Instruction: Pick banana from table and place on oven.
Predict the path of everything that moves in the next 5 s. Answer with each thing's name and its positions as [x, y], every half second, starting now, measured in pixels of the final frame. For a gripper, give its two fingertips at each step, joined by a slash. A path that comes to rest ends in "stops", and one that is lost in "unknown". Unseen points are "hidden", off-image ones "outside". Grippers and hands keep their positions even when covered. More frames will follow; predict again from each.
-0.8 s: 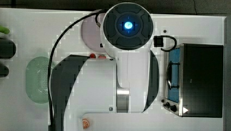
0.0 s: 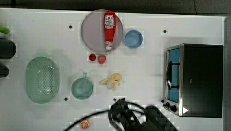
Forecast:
peeled toy banana: [112, 81] [112, 81] [112, 81] [112, 81] [112, 81] hidden hidden hidden hidden [141, 68] [182, 74]
gripper: [144, 128]/[124, 105] [128, 95]/[113, 80] [125, 89]/[112, 77] [122, 81]/[111, 71] [118, 85]/[108, 74] [113, 85]/[108, 80] [114, 83]/[110, 79] [117, 72]/[112, 67] [124, 75]/[118, 67] [148, 73]/[142, 64] [194, 77]/[188, 70]

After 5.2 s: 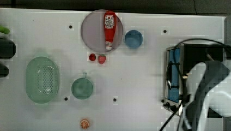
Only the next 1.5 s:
peeled toy banana: [198, 76] [212, 83] hidden hidden
gripper: [206, 83]/[200, 76] [228, 94]/[220, 86] [230, 94]/[214, 80] [210, 84]/[191, 71]

